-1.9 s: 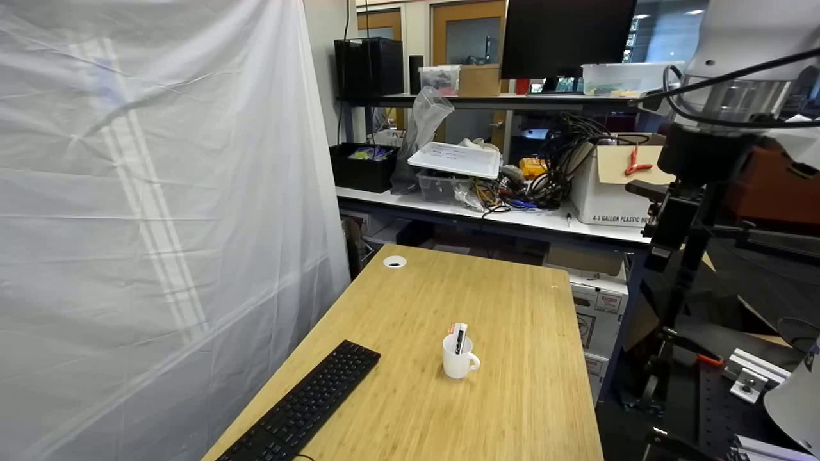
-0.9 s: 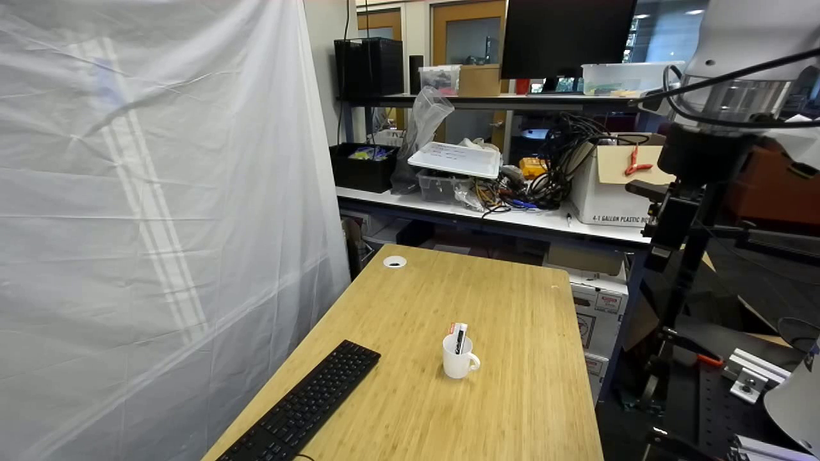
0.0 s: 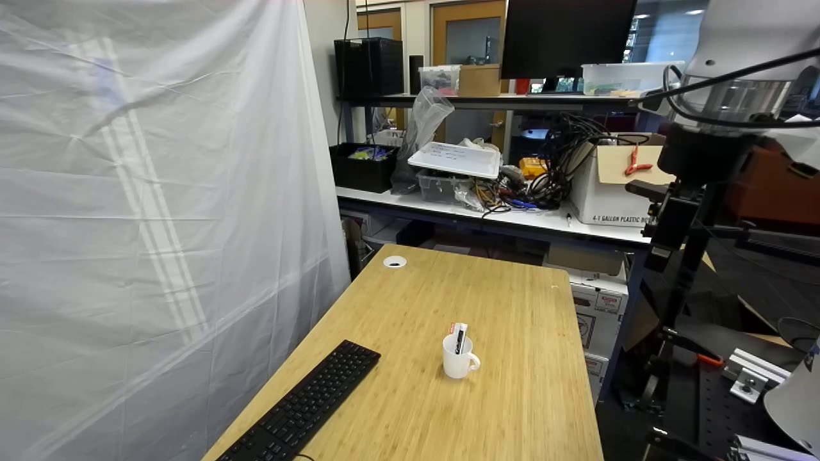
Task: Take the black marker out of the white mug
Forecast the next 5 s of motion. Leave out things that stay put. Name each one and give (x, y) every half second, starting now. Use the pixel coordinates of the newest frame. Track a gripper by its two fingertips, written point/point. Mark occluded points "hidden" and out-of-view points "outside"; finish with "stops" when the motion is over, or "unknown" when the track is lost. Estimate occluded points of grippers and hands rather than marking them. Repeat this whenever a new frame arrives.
gripper: (659, 237)/(650, 265) (658, 237)/(650, 265) (629, 222)/(613, 242) (556, 210)/(523, 218) (506, 232)/(467, 239) (495, 243)/(457, 249) (490, 250)/(452, 254) (500, 269)/(464, 274) (496, 272)/(462, 277) stops

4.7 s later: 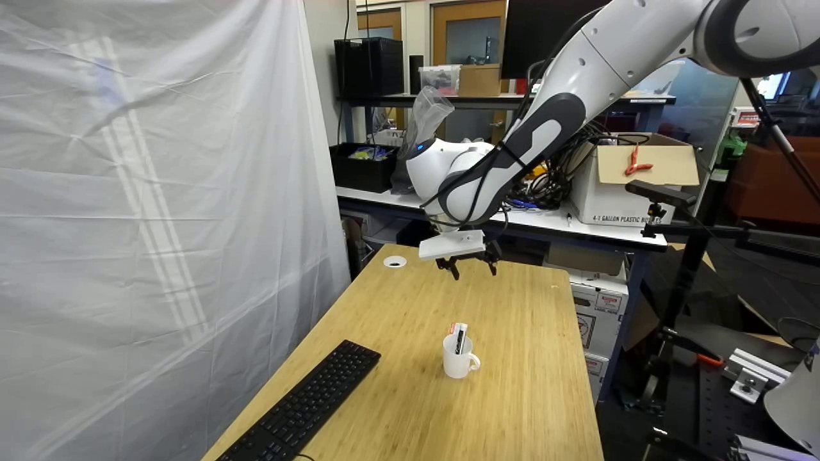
gripper: (492, 272)/(458, 277) (492, 272)/(458, 277) (492, 272)/(458, 277) (492, 272)/(458, 277) (492, 286)/(459, 292) (481, 308)/(449, 313) (471, 320)/(440, 323) (470, 324)/(440, 325) (475, 329)/(445, 330) (479, 336)/(450, 337) (475, 339)/(461, 339)

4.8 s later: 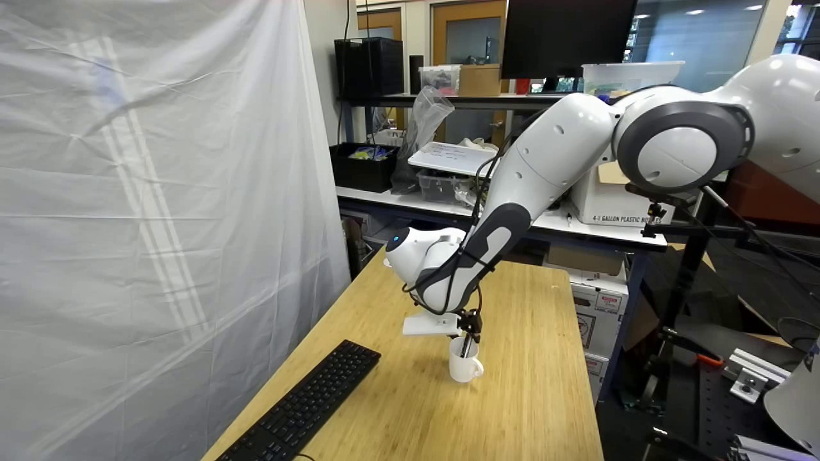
black marker: (465, 350) (467, 353) (464, 352) (463, 344) (472, 333) (481, 324) (485, 317) (490, 309) (477, 305) (466, 310) (464, 321)
gripper: (477, 339)/(457, 340) (473, 338)/(466, 338) (472, 338)/(465, 339) (465, 328)/(458, 329) (474, 317)/(466, 319) (481, 301)/(474, 304) (484, 292)/(478, 296) (481, 297)/(477, 302) (465, 298)/(462, 303) (451, 298)/(449, 303) (454, 315)/(453, 319)

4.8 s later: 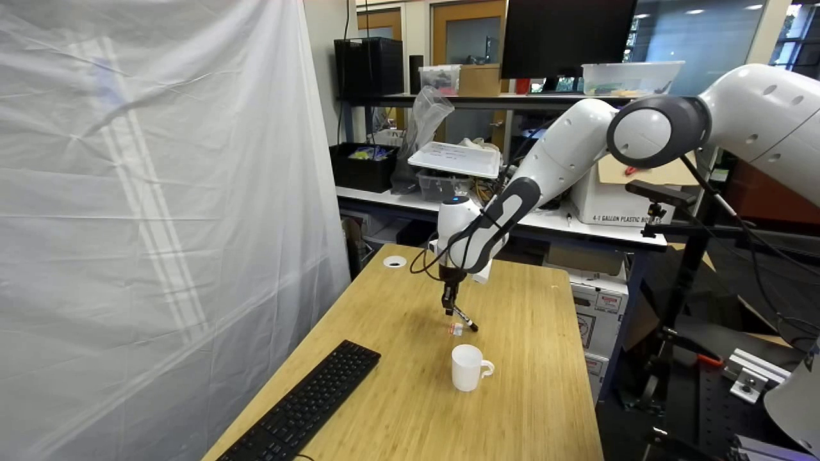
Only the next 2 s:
black marker: (464, 318) (464, 327) (465, 337) stops
gripper: (451, 309)/(449, 313) (459, 318)/(457, 325) stops

